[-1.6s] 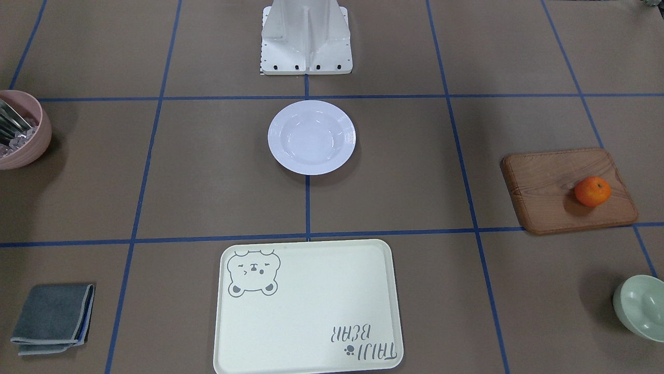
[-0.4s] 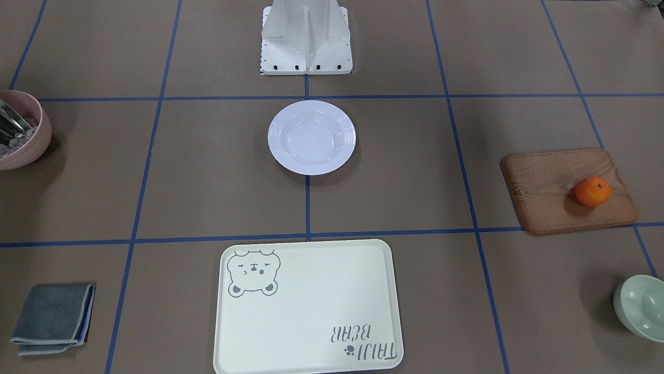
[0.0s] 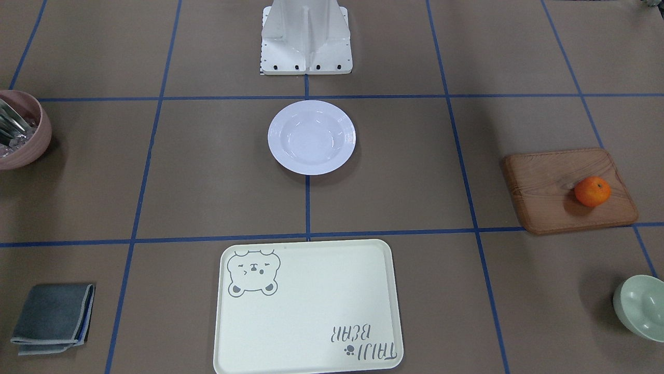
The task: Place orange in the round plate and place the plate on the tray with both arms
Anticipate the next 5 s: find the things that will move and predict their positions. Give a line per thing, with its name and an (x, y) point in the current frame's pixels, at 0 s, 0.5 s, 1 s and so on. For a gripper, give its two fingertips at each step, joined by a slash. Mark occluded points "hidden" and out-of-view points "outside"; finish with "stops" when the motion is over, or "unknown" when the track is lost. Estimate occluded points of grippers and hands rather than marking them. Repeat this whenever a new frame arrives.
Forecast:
orange: (592, 191) (592, 191) (592, 191) (592, 191) (595, 192) (574, 191) (507, 186) (441, 181) (379, 160) (321, 134) (318, 130)
robot's left gripper: outside outside/(663, 172) (640, 191)/(602, 183) (623, 193)/(586, 186) (614, 197)/(580, 190) (591, 195)/(565, 187) (562, 202)/(532, 195) (455, 185)/(423, 185) (363, 154)/(334, 158) (333, 135)/(307, 138) (329, 129)/(300, 131)
robot's right gripper: outside (52, 197)/(11, 208) (108, 179)/(71, 187) (110, 177)/(74, 185) (110, 178)/(73, 186) (112, 179)/(75, 187) (123, 179)/(89, 184) (149, 173)/(122, 177) (158, 165)/(135, 169) (162, 161)/(139, 167) (167, 159)/(145, 166)

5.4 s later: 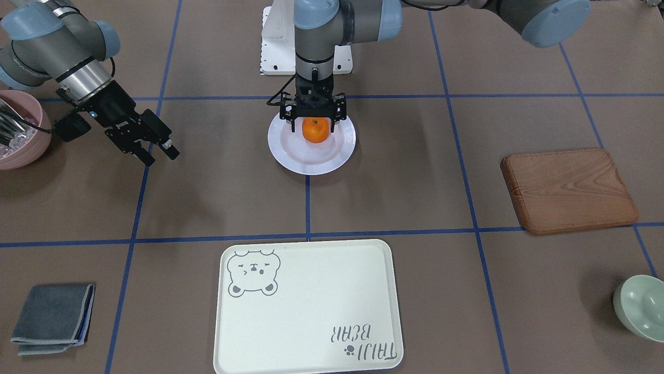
orange: (315, 128) (315, 128) (315, 128) (315, 128) (317, 128) (319, 129) (322, 130) (325, 141) (329, 157) (321, 230) (314, 299)
white round plate: (311, 137) (311, 137) (311, 137) (311, 137) (312, 138) (315, 139) (317, 141) (319, 142) (321, 144) (311, 217) (302, 288)
robot's left gripper: (330, 132)/(295, 131) (422, 170)/(382, 166) (544, 192)/(499, 187) outside/(630, 192) outside outside outside outside outside outside outside
robot's right gripper: (176, 157)/(153, 164) (202, 146)/(183, 151) (254, 128)/(236, 134) (277, 117)/(257, 121) (288, 116)/(268, 118) (295, 118)/(286, 119) (291, 118)/(288, 119) (289, 111)/(288, 112) (293, 115)/(293, 116) (279, 162)/(279, 163) (280, 248)/(280, 247)

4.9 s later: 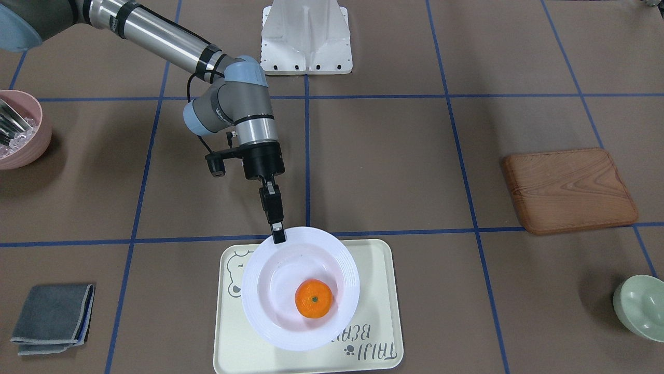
orange: (313, 298) (320, 304) (324, 308) (322, 304) stops
white round plate: (301, 288) (309, 293) (314, 296) stops
robot's right gripper: (279, 240)/(279, 240) (287, 264)/(287, 264) (303, 243)/(297, 241) (284, 227)/(253, 226) (210, 241)/(168, 242) (86, 243)/(30, 253) outside outside outside outside outside

